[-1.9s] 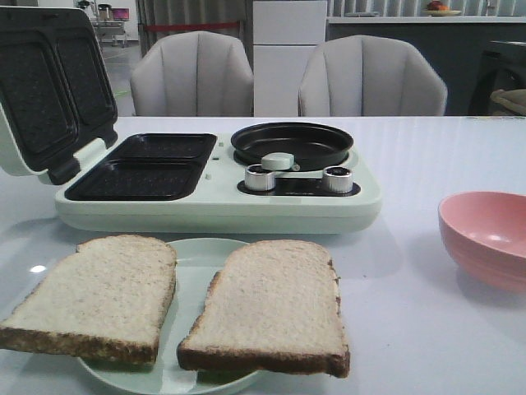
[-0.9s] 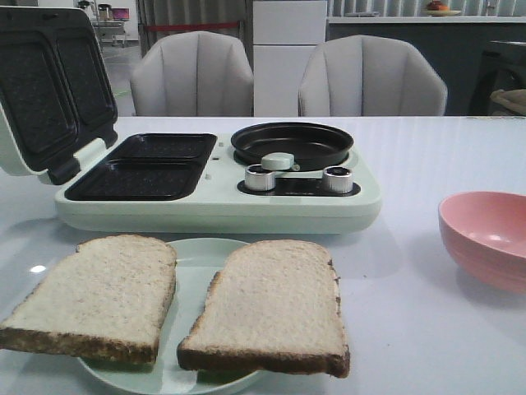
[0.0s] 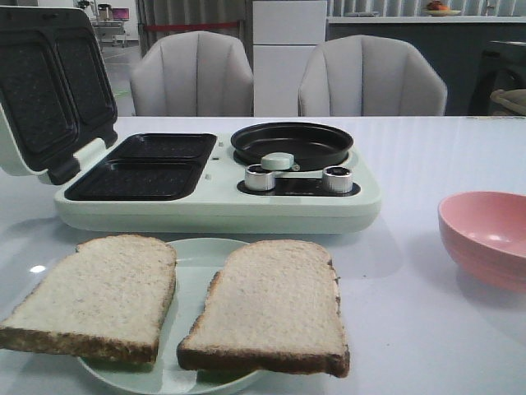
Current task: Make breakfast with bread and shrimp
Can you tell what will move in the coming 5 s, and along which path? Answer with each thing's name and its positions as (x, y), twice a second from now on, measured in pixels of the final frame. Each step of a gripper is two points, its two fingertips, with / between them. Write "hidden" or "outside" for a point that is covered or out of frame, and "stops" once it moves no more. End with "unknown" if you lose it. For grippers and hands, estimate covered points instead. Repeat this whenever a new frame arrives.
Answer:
bread slice: (95, 298) (95, 298) (95, 298) (95, 298) (95, 298) (95, 298) (95, 298) (98, 296) (94, 288) (99, 184) (140, 41)
robot's left gripper: outside outside outside outside outside outside (28, 289)/(4, 379) (66, 297)/(56, 362) (60, 314)/(55, 339) (31, 208)/(29, 232) outside

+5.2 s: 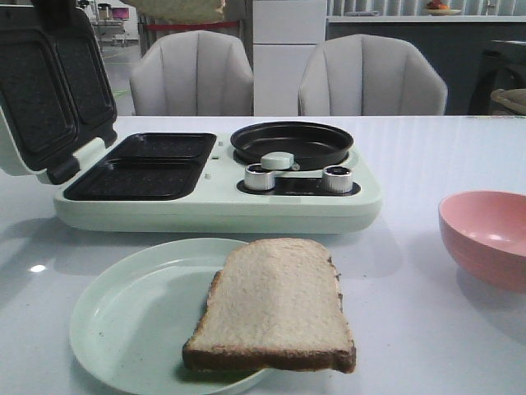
bread slice: (173, 2) (163, 80) (180, 85) (181, 108) (177, 117) (170, 132) (168, 138) stops
robot's left gripper: outside (128, 60)/(131, 75) (149, 69)/(152, 81) (154, 97)/(157, 108) (139, 79)/(147, 115) (132, 90)/(143, 128) outside outside outside outside outside

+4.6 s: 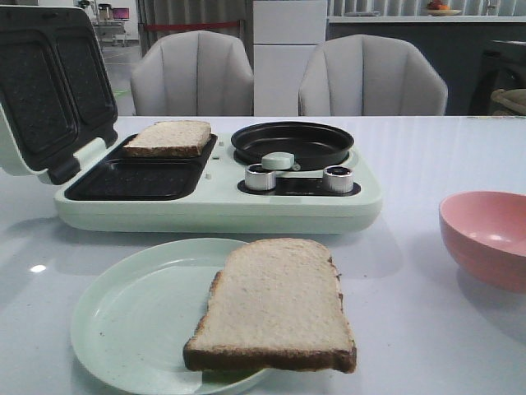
bread slice: (274, 305) (274, 305) (274, 305) (274, 305) (269, 309) (237, 206) (198, 91) (136, 119) (121, 143) (118, 162) (119, 168)
robot's right gripper: outside (468, 169)/outside (331, 298)/(397, 321) (289, 291)/(351, 314) (283, 300)/(325, 317) (285, 254)/(313, 266) (208, 54)/(234, 73) (141, 96)/(161, 109) (138, 140)/(159, 154) (120, 142)/(157, 165) (185, 115)/(224, 130)

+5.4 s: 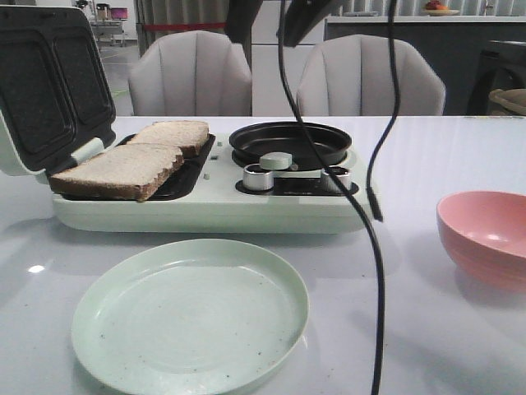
mint green sandwich maker lid: (49, 92) (49, 92) (49, 92) (49, 92) (49, 92) (49, 92) (49, 92) (49, 92) (49, 92) (71, 93) (104, 102)
robot's left gripper: outside outside outside outside outside outside outside outside outside outside (64, 52)/(70, 46)
robot's right gripper: (234, 25)/(279, 30) outside outside outside stops

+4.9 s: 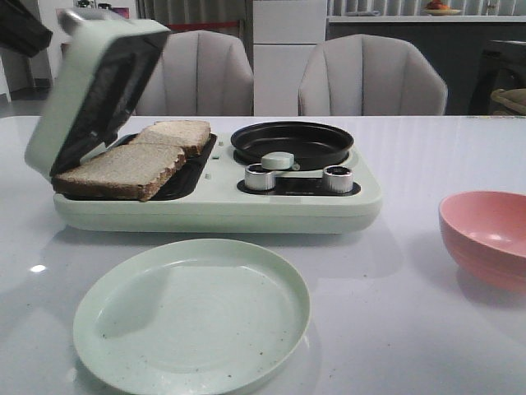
mint green sandwich maker lid: (96, 94) (126, 125) (138, 139) stops
pink bowl: (498, 239) (498, 239) (498, 239) (498, 239) (498, 239) (498, 239) (498, 239) (498, 239) (497, 239) (453, 145) (405, 38)
robot's left gripper: (46, 51)/(53, 46) (103, 26)/(110, 20) outside outside outside stops

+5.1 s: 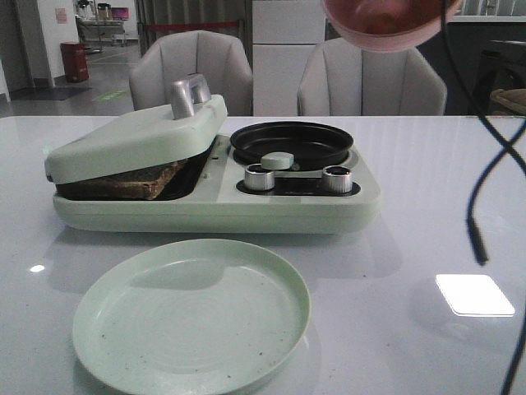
pink bowl: (390, 7) (326, 5) (311, 0) (318, 2) (335, 29) (430, 56) (507, 164) (494, 214) (491, 227) stops
shrimp: (381, 26) (327, 31) (305, 14) (278, 140) (239, 138) stops
shrimp: hidden hidden (318, 14) (295, 138) (270, 156) stops

